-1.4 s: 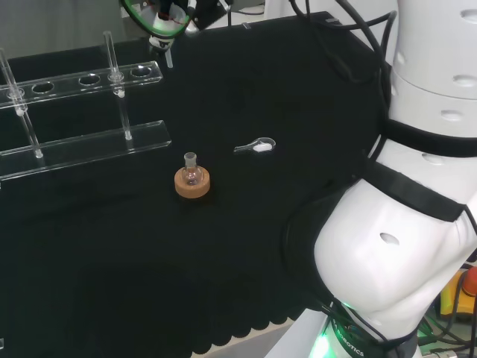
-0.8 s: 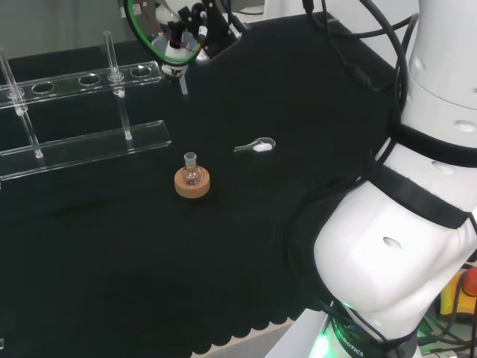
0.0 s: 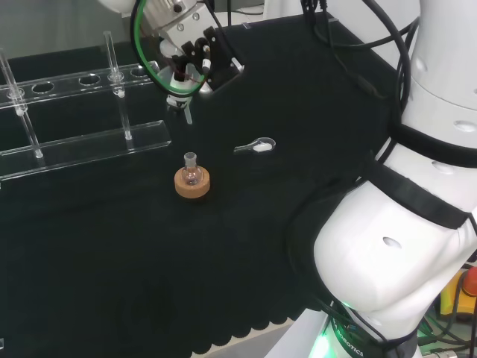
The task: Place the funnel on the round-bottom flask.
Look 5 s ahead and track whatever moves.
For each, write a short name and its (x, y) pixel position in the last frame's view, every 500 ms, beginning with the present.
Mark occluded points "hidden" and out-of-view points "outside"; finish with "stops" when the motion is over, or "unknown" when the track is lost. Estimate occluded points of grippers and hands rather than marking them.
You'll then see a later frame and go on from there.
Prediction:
translucent plastic funnel: (180, 85) (185, 100) (185, 104) (183, 116) (183, 124) (183, 124) (183, 126) (184, 128) (185, 131) (186, 134) (186, 135)
robot's hand: (176, 91) (181, 106) (181, 109) (178, 123) (180, 129) (180, 127) (181, 129) (182, 131) (182, 134) (183, 138) (183, 138)

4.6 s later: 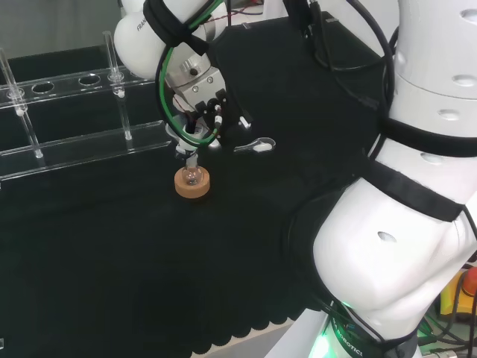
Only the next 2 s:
robot's hand: (183, 138) (183, 139) (182, 142) (181, 138) (170, 122)

